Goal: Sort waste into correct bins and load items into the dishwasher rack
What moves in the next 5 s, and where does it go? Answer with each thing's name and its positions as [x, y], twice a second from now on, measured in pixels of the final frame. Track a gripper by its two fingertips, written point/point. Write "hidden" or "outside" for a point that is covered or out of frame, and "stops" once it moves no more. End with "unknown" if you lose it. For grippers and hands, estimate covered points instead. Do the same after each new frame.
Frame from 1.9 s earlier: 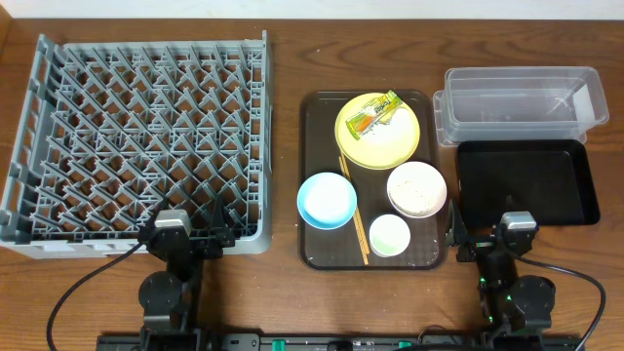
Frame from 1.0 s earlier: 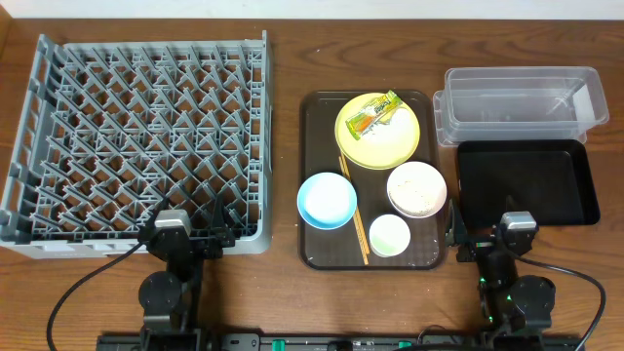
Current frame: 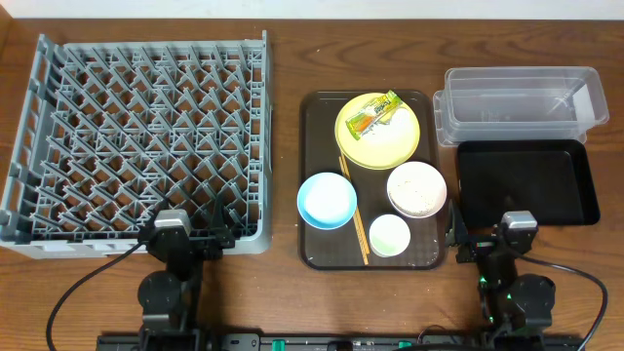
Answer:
crumpled white napkin: [389, 123] [389, 123] [389, 123] [389, 123] hidden hidden hidden hidden [461, 116] hidden [457, 119]
robot's left gripper: [169, 194]/[223, 195] [165, 202]/[220, 200] [169, 184]/[223, 178] [177, 184]/[229, 177] stops
robot's right gripper: [452, 202]/[503, 200] [450, 176]/[502, 173] [423, 135]/[471, 127] [390, 118]/[417, 115] [374, 129]/[397, 129] [382, 136]/[382, 136] [426, 93]/[426, 93] [484, 86]/[511, 96] [461, 80]/[497, 92] [389, 101]/[421, 105] [369, 115]/[393, 123]

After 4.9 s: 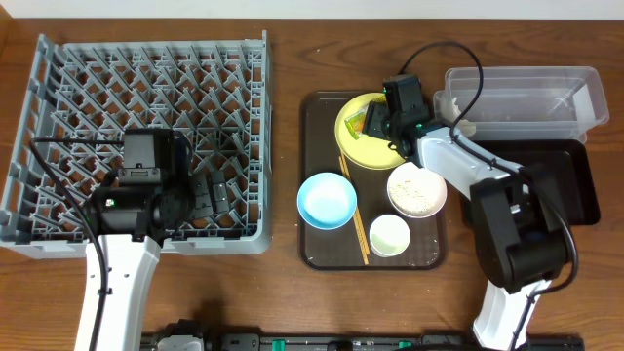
yellow-green snack wrapper: [372, 114] [369, 124] hidden hidden [495, 112] [489, 106] stops
pale pink bowl: [416, 189] [416, 189] [416, 189] [416, 189] [416, 189] [416, 189] [416, 189] [416, 189] [417, 189] [444, 175] [478, 163]
rice food scraps: [416, 193] [416, 193] [416, 193] [416, 193] [416, 193] [416, 193] [416, 193] [416, 193] [417, 193] [444, 180] [478, 169]
robot's right gripper: [369, 115]/[394, 122] [378, 121]/[378, 121] [401, 107]/[401, 107] [515, 93]/[515, 93] [507, 82]/[529, 104] [460, 105]/[490, 115] [382, 166]/[403, 164] [382, 185]/[395, 186] [388, 191]/[388, 191] [415, 165]/[415, 165] [455, 150]/[455, 150]

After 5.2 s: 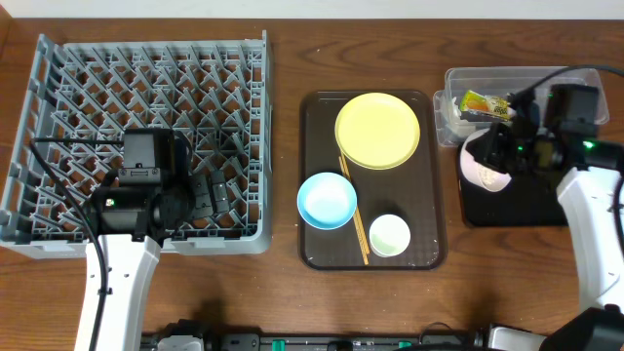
pale pink bowl: [489, 161] [492, 161] [495, 160] [498, 159] [502, 155] [508, 156] [511, 153] [515, 150] [514, 161] [514, 154] [501, 158]
rice food scraps: [488, 169] [490, 179] [491, 190] [492, 199] stops
robot's right gripper: [469, 147]/[469, 147] [483, 163]/[483, 163] [490, 161]/[490, 161] [497, 163]/[497, 163] [498, 161]/[498, 161] [506, 160]/[506, 160] [505, 160]/[505, 160] [512, 151]/[512, 151] [517, 150]/[517, 150] [513, 151]/[513, 151] [512, 152]/[512, 152]

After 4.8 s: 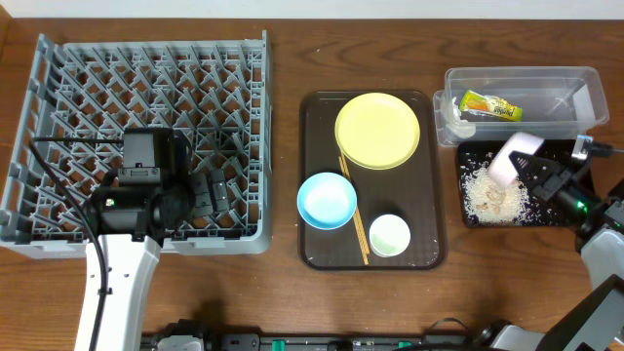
pale pink bowl: [515, 160] [482, 155] [448, 150] [424, 134] [403, 114] [376, 123] [364, 131] stops
pale green cup: [389, 235] [389, 235] [389, 235] [389, 235] [389, 235] [389, 235] [389, 235] [389, 235] [389, 235] [389, 228] [389, 215]
robot's left gripper: [177, 182]/[229, 175] [177, 181]/[229, 175] [177, 181]/[229, 175] [177, 181]/[229, 174] [177, 180]/[229, 173] [177, 180]/[229, 173] [177, 180]/[229, 173] [202, 168]/[248, 167] [238, 174]/[285, 183] stops
robot's right gripper: [513, 154]/[513, 154] [510, 154]/[510, 154] [456, 150]/[456, 150] [396, 156]/[396, 156] [379, 123]/[379, 123] [353, 142]/[353, 142] [339, 158]/[362, 141] [392, 163]/[428, 148] [412, 210]/[428, 207] [403, 237]/[410, 236] [409, 235]/[410, 235]

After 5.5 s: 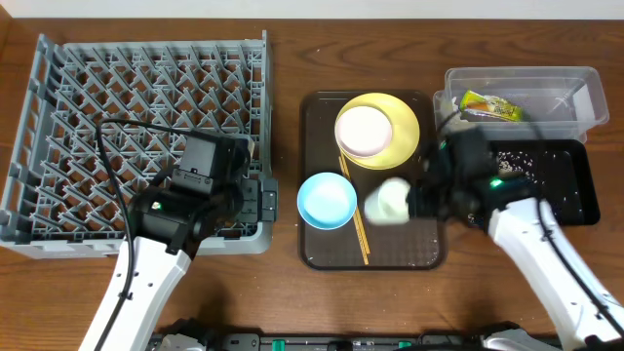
pale green cup: [389, 203] [364, 190] [338, 177] [318, 167] [309, 167] [300, 166] [300, 160] [301, 156] [287, 149] hidden hidden
robot's left gripper: [235, 177]/[285, 184] [270, 146]/[298, 151] [300, 160]/[302, 157] [314, 169]/[313, 167] [314, 169]/[314, 167] [314, 168]/[314, 167] [314, 167]/[315, 166] [312, 164]/[317, 163] [291, 151]/[309, 150] [190, 164]/[225, 159] [156, 176]/[189, 166]
robot's right gripper: [409, 199]/[409, 199] [370, 152]/[370, 152] [341, 153]/[341, 153] [332, 155]/[332, 155] [319, 159]/[319, 159] [314, 156]/[314, 156] [313, 151]/[313, 151] [312, 148]/[318, 142] [338, 166]/[351, 163] [394, 193]/[411, 190] [405, 189]/[424, 185]

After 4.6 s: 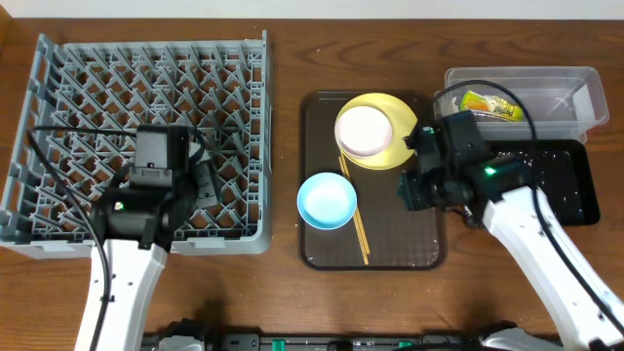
robot's left gripper: [179, 169]/[214, 163] [159, 176]/[191, 167] [170, 188]/[206, 178] [163, 181]/[207, 166] [237, 163]/[277, 160] [291, 178]/[328, 186] [303, 183]/[336, 192] [350, 189]/[381, 208] [356, 199]/[380, 216] [362, 206]/[371, 213] [364, 208]/[365, 209]
robot's right gripper: [400, 190]/[418, 187] [405, 189]/[424, 185] [404, 190]/[426, 186] [402, 191]/[428, 185] [402, 189]/[428, 184] [402, 189]/[428, 184] [404, 191]/[427, 186] [446, 187]/[474, 193] [450, 188]/[479, 195] stops

